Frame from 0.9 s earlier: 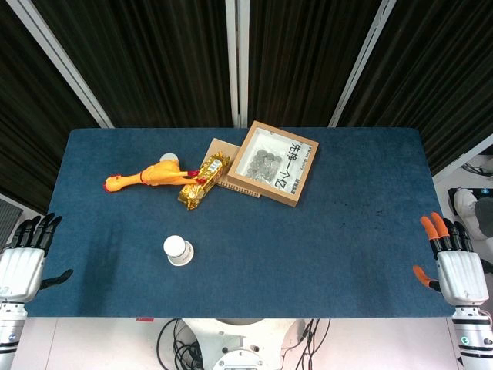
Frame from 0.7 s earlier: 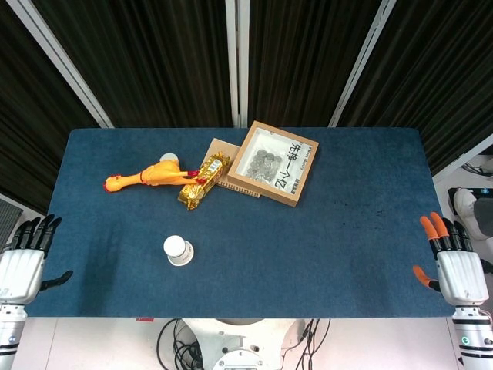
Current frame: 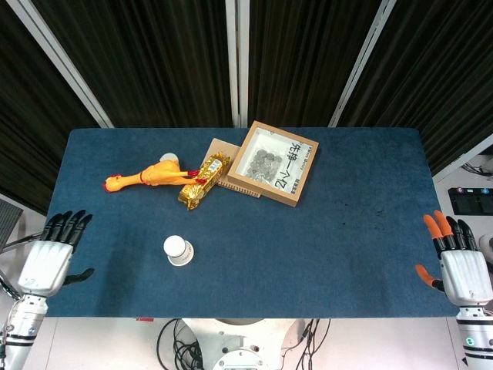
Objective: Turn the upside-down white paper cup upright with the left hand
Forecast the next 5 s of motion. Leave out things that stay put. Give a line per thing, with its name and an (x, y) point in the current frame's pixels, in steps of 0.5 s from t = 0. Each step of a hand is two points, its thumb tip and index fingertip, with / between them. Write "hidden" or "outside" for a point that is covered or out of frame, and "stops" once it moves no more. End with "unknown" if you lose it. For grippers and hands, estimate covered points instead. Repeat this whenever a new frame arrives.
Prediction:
white paper cup: (178, 251) (178, 251) (178, 251) (178, 251) (182, 248) (187, 243) (189, 242) (180, 244) stops
left robot hand: (93, 270)/(92, 216) (151, 273)/(170, 224) (166, 268)/(190, 227) (177, 264)/(191, 232) (181, 260)/(193, 231) (185, 256)/(193, 228) (187, 258)/(194, 227) (180, 257)/(191, 215) (171, 262)/(190, 221) (179, 263)/(196, 231) (184, 260)/(196, 232)
right robot hand: (418, 266)/(426, 216) (419, 266)/(430, 216) (422, 266)/(434, 217) stops

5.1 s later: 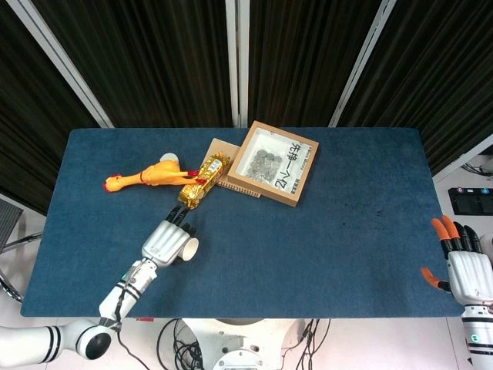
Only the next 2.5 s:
white paper cup: (182, 245) (196, 239) (182, 230) (179, 234) (175, 234) (175, 234)
left robot hand: (184, 259)/(195, 231) (197, 254)/(202, 225) (185, 243)/(181, 215) (186, 247)/(182, 218) (177, 250)/(171, 208) (129, 250)/(119, 201)

